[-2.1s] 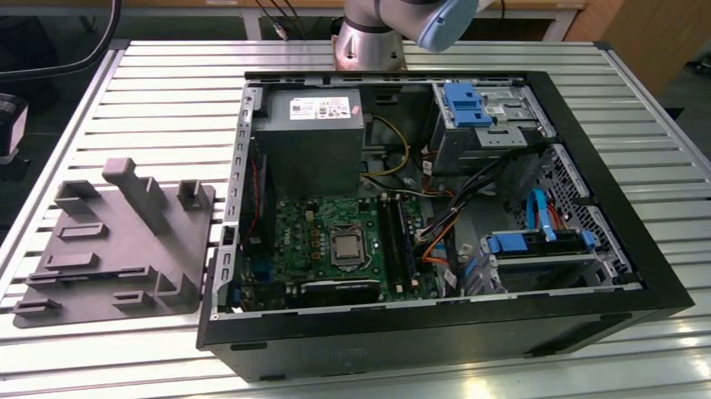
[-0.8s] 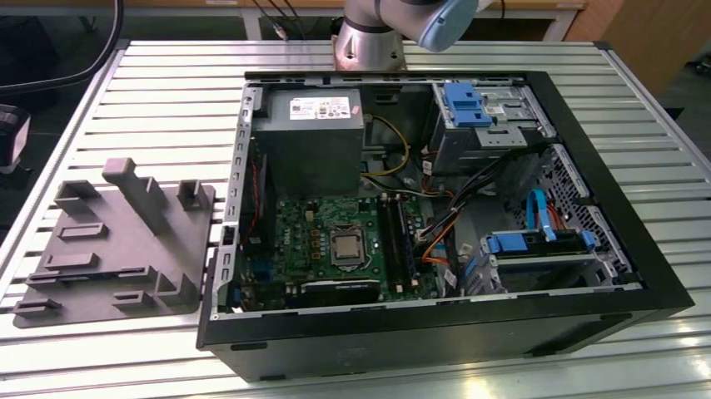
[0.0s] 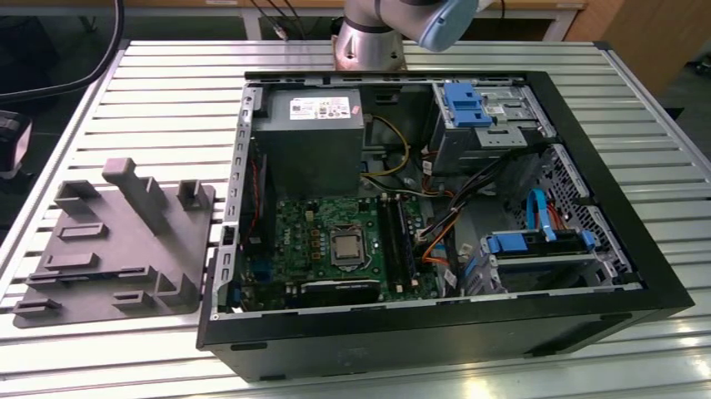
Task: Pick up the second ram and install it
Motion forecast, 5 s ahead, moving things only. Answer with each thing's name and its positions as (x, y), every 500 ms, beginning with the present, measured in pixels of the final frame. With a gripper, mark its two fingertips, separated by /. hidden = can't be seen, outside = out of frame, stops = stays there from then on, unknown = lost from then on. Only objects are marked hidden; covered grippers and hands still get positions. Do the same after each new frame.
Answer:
gripper: (23, 194)/(23, 194) (24, 196)/(23, 196) (25, 198)/(25, 198) (26, 200)/(25, 200) (27, 203)/(26, 203) stops

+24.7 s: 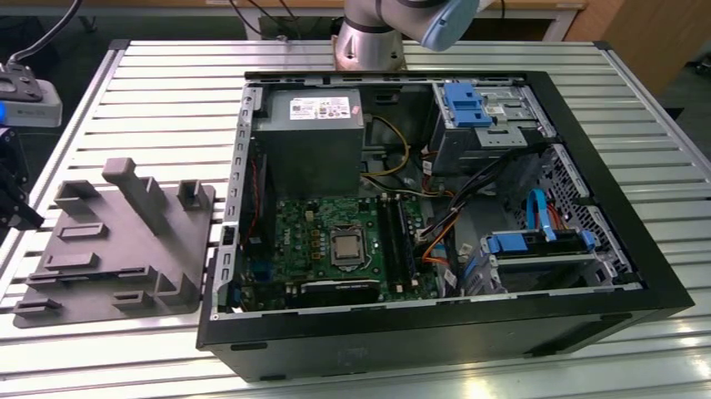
gripper: (33, 231)/(33, 232) (34, 232)/(33, 232) (34, 233)/(34, 234) (34, 235)/(34, 236) (36, 238)/(35, 238) (37, 240)/(37, 240) (38, 241)/(38, 241) stops

